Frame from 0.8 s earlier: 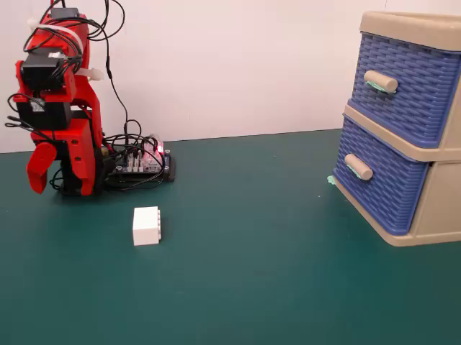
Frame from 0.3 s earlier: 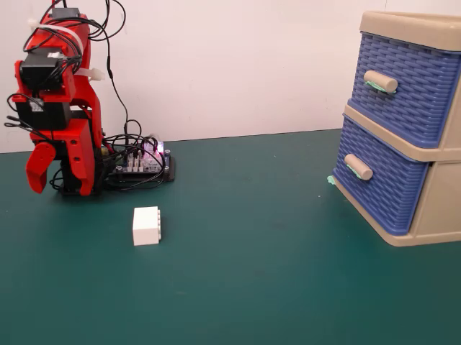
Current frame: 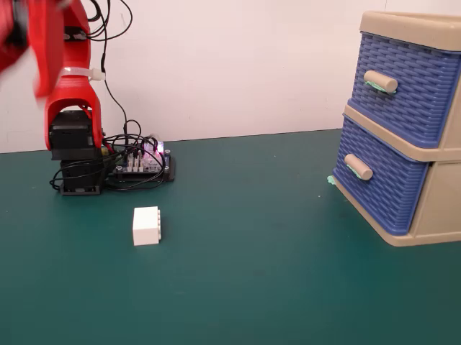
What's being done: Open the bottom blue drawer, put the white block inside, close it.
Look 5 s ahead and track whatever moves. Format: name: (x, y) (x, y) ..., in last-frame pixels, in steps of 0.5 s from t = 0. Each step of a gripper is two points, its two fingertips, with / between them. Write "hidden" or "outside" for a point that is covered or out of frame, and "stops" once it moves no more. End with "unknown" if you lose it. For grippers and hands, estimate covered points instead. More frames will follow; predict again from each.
blue drawer with beige handle: (421, 171) (421, 171) (421, 171) (421, 171) (423, 170) (389, 173) (347, 176) (343, 177) stops
gripper: outside/(24, 102) (187, 141)/(216, 122) (280, 187)/(292, 160) (359, 193)/(360, 164) (377, 172)/(376, 155) (357, 171)/(358, 165) (271, 170)/(272, 165) (217, 164)/(232, 136) (123, 191)/(158, 181) (130, 238)/(163, 227) (135, 243)/(168, 231)

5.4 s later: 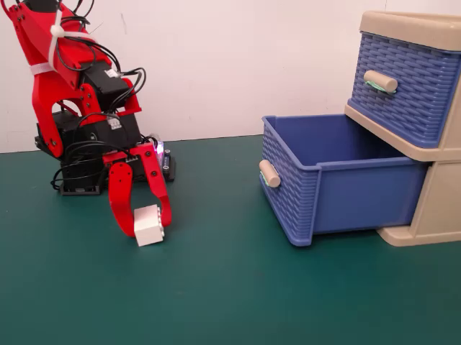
white block: (148, 225) (163, 149) (252, 126) (310, 144) hidden hidden hidden hidden hidden hidden hidden
blue drawer with beige handle: (343, 177) (343, 177) (343, 177) (343, 177) (343, 177) (368, 175) (411, 171) (421, 171) stops
gripper: (150, 241)/(167, 235) (169, 177)/(188, 167) (318, 86)/(333, 72) (312, 116)/(338, 95) (201, 134)/(235, 124) (268, 183)/(297, 172) (363, 177)/(384, 154) (327, 136)/(357, 113) (63, 164)/(106, 162) (51, 213)/(84, 212) (50, 207)/(82, 204)

